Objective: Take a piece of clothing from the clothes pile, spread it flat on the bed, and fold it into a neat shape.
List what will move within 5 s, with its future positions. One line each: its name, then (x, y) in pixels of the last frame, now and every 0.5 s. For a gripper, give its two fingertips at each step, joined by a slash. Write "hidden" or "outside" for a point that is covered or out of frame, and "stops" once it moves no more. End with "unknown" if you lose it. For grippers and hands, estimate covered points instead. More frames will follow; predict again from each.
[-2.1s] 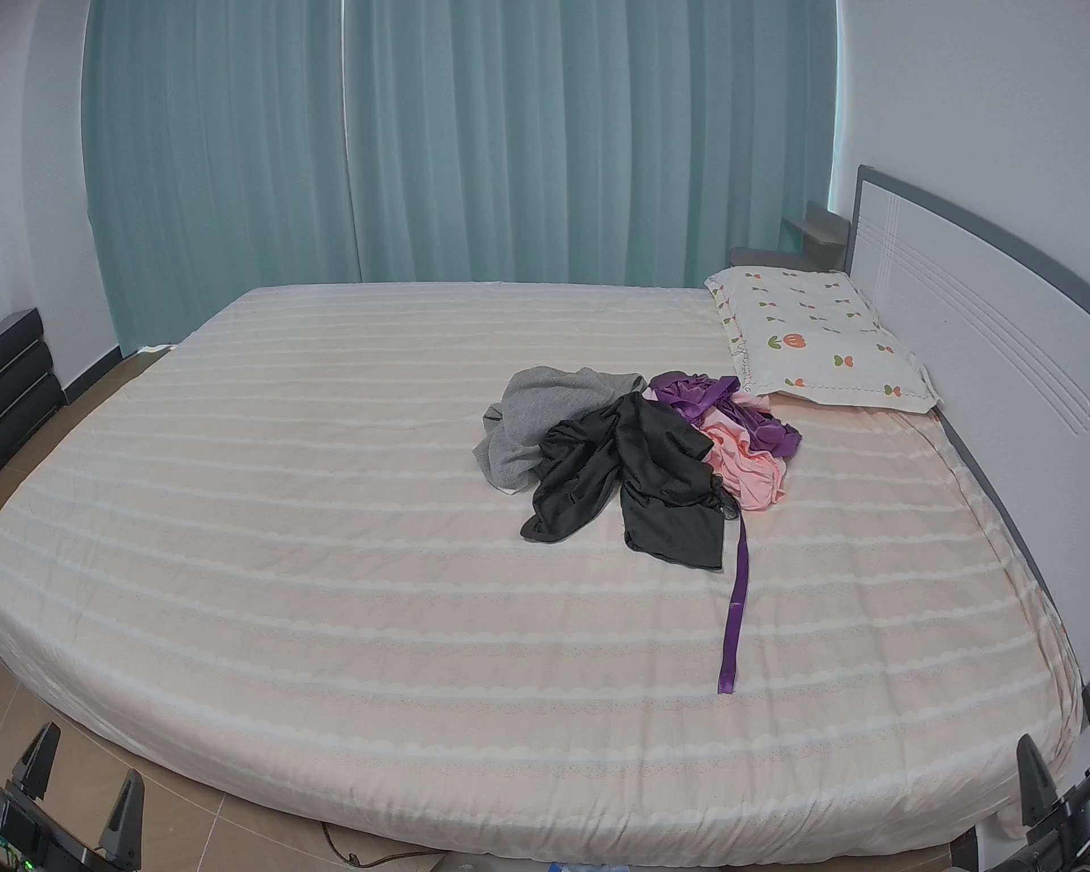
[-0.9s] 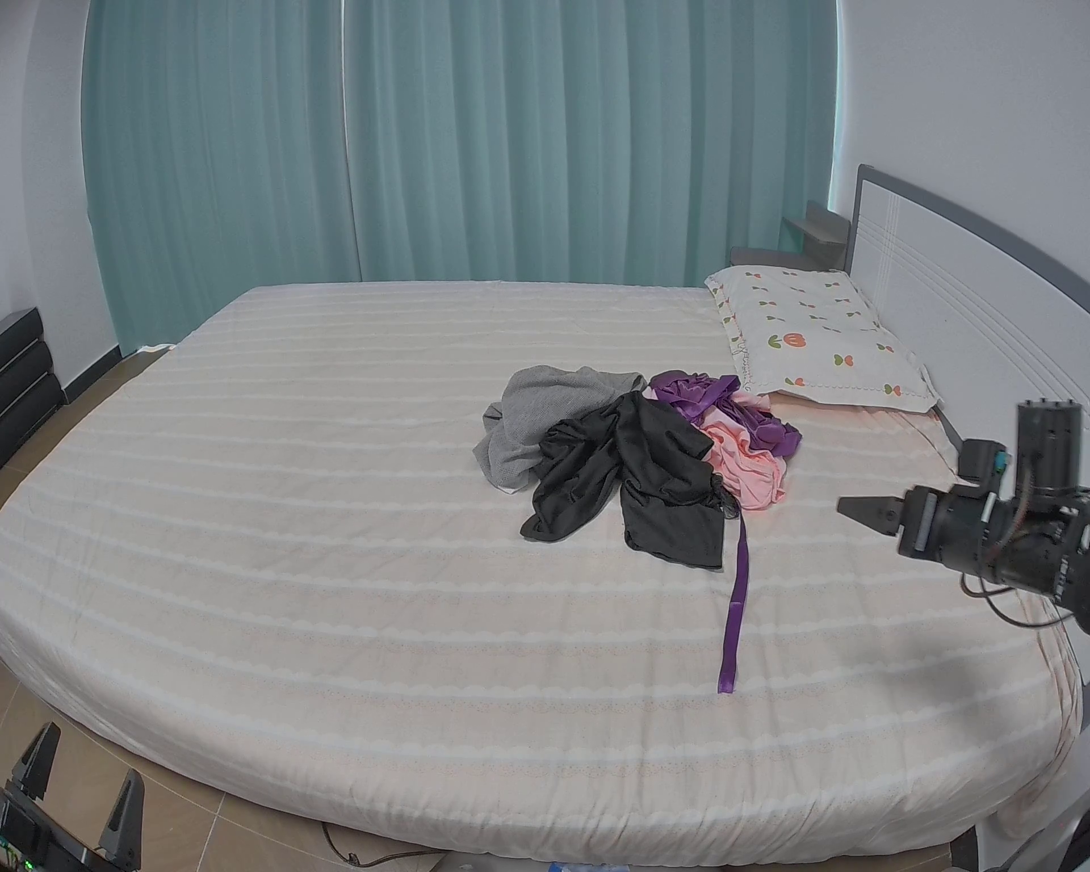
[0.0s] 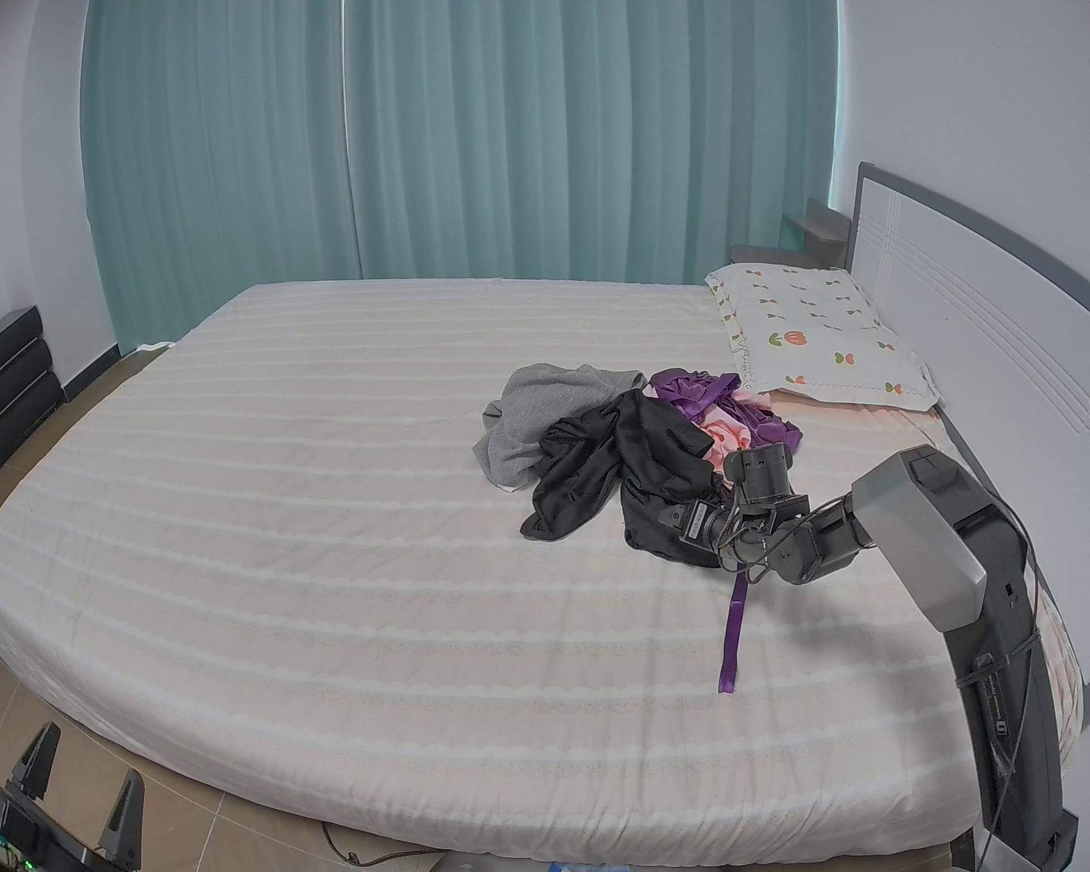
black shirt: (630, 477) (630, 477) (630, 477) (630, 477) (630, 477) (630, 477) (630, 477) (630, 477) (633, 475) (641, 480) (677, 473)
robot's left gripper: (58, 727)/(136, 773) (58, 727)/(136, 773) (58, 727)/(136, 773) (58, 727)/(136, 773) (58, 727)/(136, 773) (58, 727)/(136, 773) (58, 727)/(136, 773) (58, 728)/(136, 773) (58, 727)/(135, 773) (58, 726)/(137, 774) (25, 657)/(82, 703)
robot's right gripper: (667, 520)/(724, 542) (661, 531)/(716, 552) (688, 544)/(691, 546) (702, 523)/(705, 525) (723, 496)/(733, 505) (666, 495)/(717, 529) (672, 522)/(724, 549) (678, 537)/(701, 548) (693, 531)/(696, 533) (717, 505)/(720, 507) (773, 380)/(775, 384)

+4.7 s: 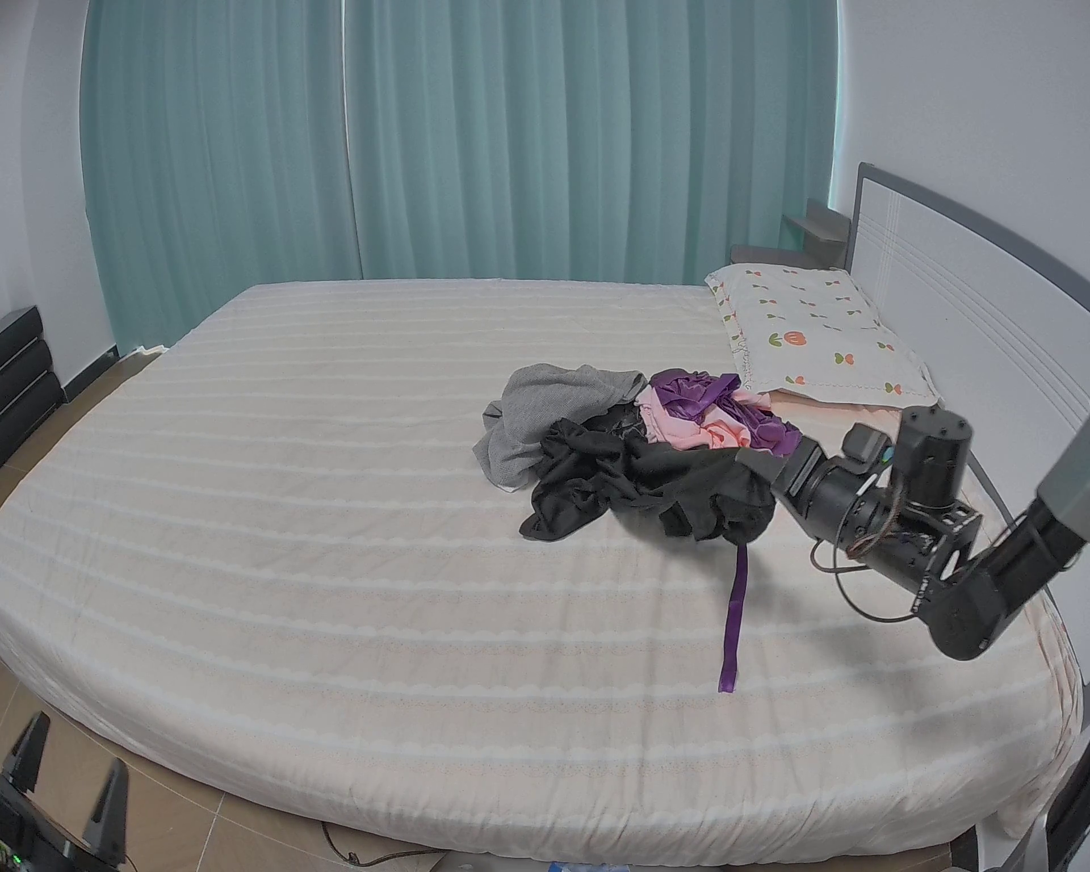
black shirt: (645, 484) (698, 467) (710, 465) (714, 463) (708, 462) (703, 458) (708, 467) (685, 518) (610, 419) (600, 477) (592, 533)
robot's left gripper: (50, 718)/(124, 765) (71, 636)/(136, 683) (235, 631)/(315, 666) (430, 645)/(522, 656) (515, 625)/(601, 630) (556, 575)/(635, 572) (550, 576)/(555, 576) (464, 483)/(469, 481) (364, 331)/(369, 328) (369, 407)/(374, 403) (386, 445)/(390, 441)
robot's right gripper: (742, 459)/(745, 462) (791, 337)/(792, 341) (813, 292)/(813, 296) (796, 283)/(796, 287) (782, 282)/(783, 286) (775, 278)/(775, 282) (787, 288)/(787, 292) (787, 336)/(789, 339) (815, 211)/(817, 215) (776, 358)/(778, 361) (763, 375)/(765, 379)

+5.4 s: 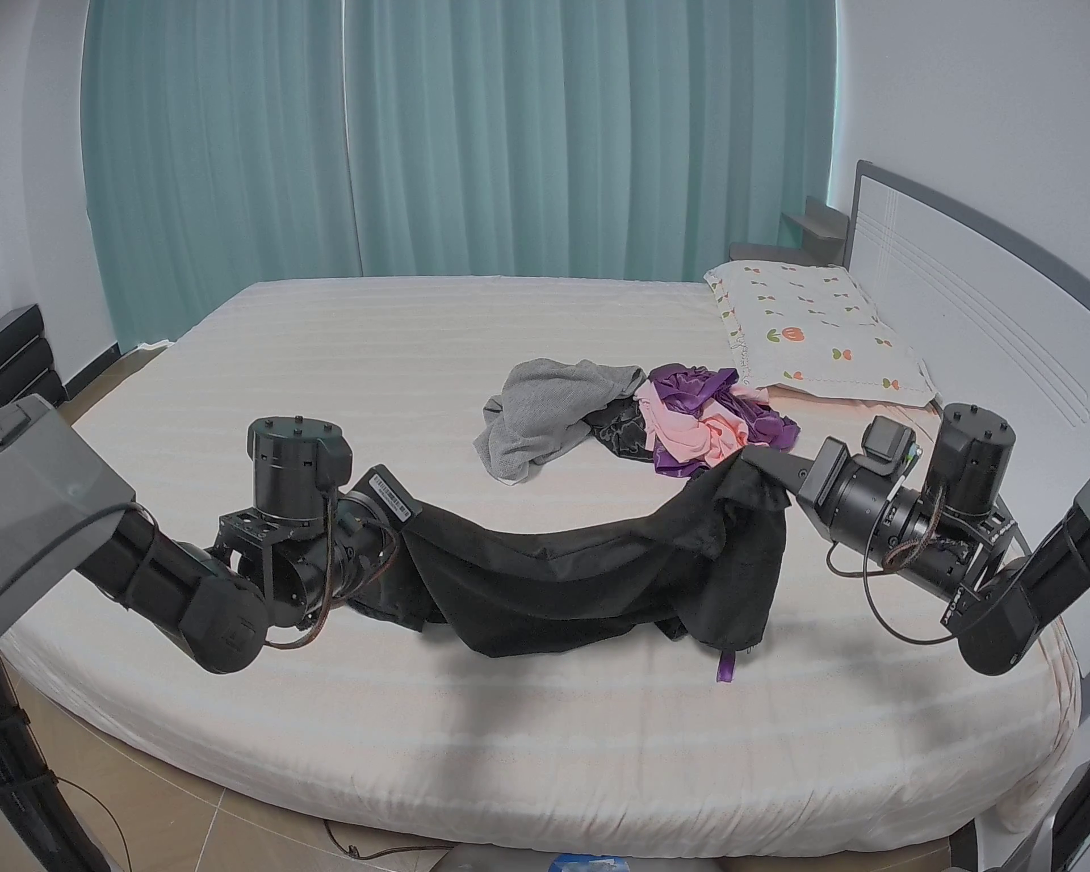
black shirt: (588, 572) (595, 585) (593, 580) (606, 567) (618, 555) (618, 557) (613, 563) (596, 551) (579, 538) (584, 434) (586, 470)
robot's left gripper: (396, 507)/(400, 503) (398, 546)/(402, 542) (385, 533)/(388, 529) (373, 514)/(377, 510) (358, 493)/(362, 488) (353, 484)/(356, 480) (351, 480)/(355, 476) (338, 489)/(342, 485) (297, 476)/(301, 472) (264, 320)/(268, 314) (336, 309)/(340, 304)
robot's right gripper: (748, 456)/(750, 459) (736, 493)/(738, 496) (734, 481)/(736, 484) (744, 464)/(747, 467) (750, 448)/(753, 450) (753, 460)/(756, 463) (759, 465)/(762, 467) (765, 480)/(767, 482) (867, 432)/(869, 435) (951, 208)/(952, 213) (834, 230)/(836, 234)

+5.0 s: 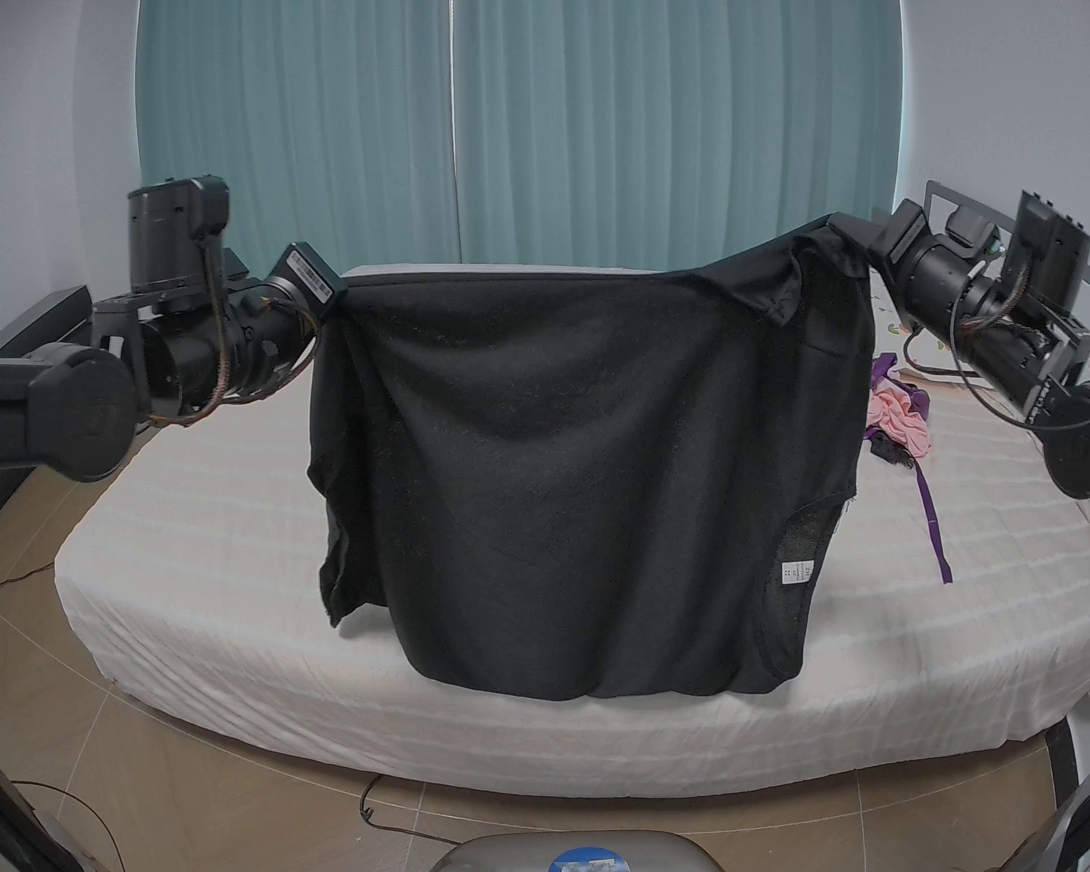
black shirt: (586, 470) (589, 542) (579, 594) (573, 617) (572, 620) (572, 636) (572, 655) stops
robot's left gripper: (336, 309)/(340, 304) (384, 393)/(387, 389) (416, 465)/(422, 460) (368, 551)/(419, 503) (337, 583)/(389, 530) (328, 620)/(374, 559) (331, 622)/(378, 560) (331, 627)/(377, 564) (331, 623)/(377, 559) (339, 596)/(383, 531) (373, 549)/(421, 490)
robot's right gripper: (834, 230)/(836, 234) (755, 308)/(758, 311) (712, 412)/(721, 418) (720, 479)/(769, 512) (746, 511)/(789, 555) (728, 531)/(769, 578) (695, 534)/(741, 578) (685, 535)/(734, 574) (690, 429)/(729, 472) (711, 448)/(749, 491) (752, 509)/(791, 554)

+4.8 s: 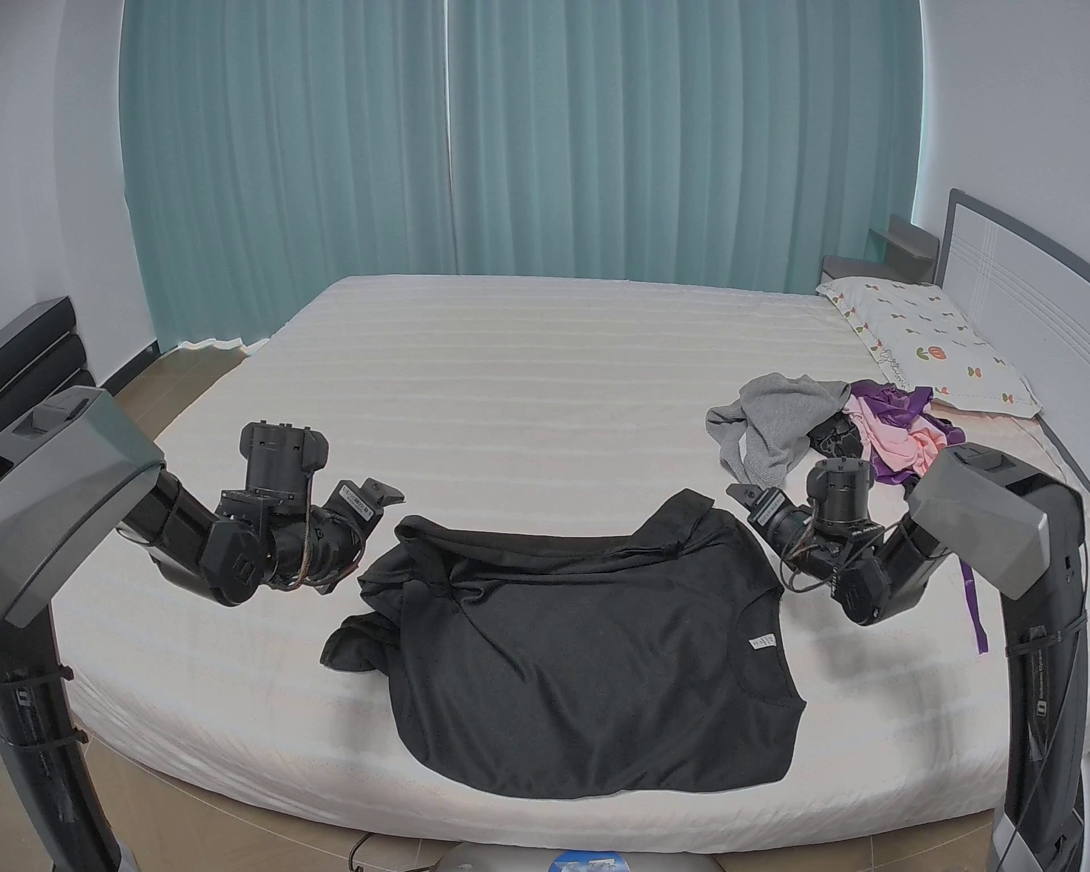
black shirt: (577, 651) (577, 649) (567, 634) (563, 641) (562, 642) (562, 642) (567, 638) (570, 633) (571, 632) (571, 632) (570, 615)
robot's left gripper: (355, 566)/(400, 501) (411, 541)/(441, 511) (409, 459)/(412, 455) (368, 492)/(412, 440) (353, 560)/(400, 507) (344, 609)/(389, 546) (343, 632)/(384, 566) (340, 644)/(384, 581) (331, 659)/(379, 601) (320, 676)/(369, 617) (319, 663)/(364, 602)
robot's right gripper: (733, 493)/(772, 538) (764, 507)/(802, 553) (761, 503)/(799, 549) (740, 506)/(777, 548) (722, 520)/(763, 558) (705, 517)/(748, 548) (725, 528)/(728, 530) (765, 500)/(768, 502) (758, 491)/(797, 528) (778, 560)/(818, 604) (786, 633)/(825, 673)

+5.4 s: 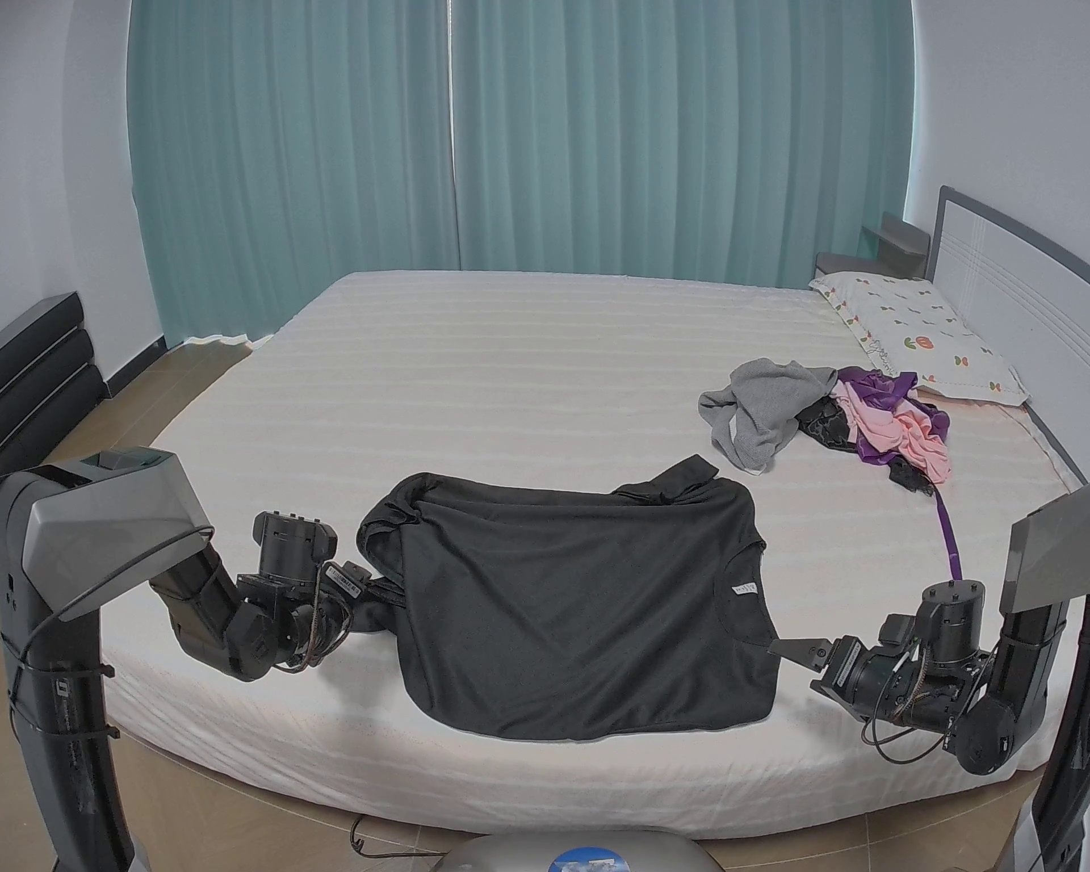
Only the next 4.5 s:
black shirt: (569, 601) (569, 601) (569, 601) (569, 601) (567, 602) (565, 603) (563, 603) (561, 604) (559, 604) (548, 591)
robot's left gripper: (328, 635)/(366, 578) (336, 630)/(339, 627) (321, 626)/(324, 623) (324, 634)/(373, 584) (338, 623)/(351, 610) (313, 635)/(316, 632) (292, 665)/(295, 663) (282, 679)/(286, 677) (281, 684)/(284, 682) (280, 689)/(284, 688)
robot's right gripper: (774, 648)/(814, 685) (770, 671)/(811, 705) (757, 696)/(801, 726) (749, 708)/(795, 736) (741, 711)/(788, 738) (737, 692)/(783, 721) (720, 674)/(766, 701) (735, 674)/(784, 698) (752, 678)/(762, 683) (757, 600)/(759, 602)

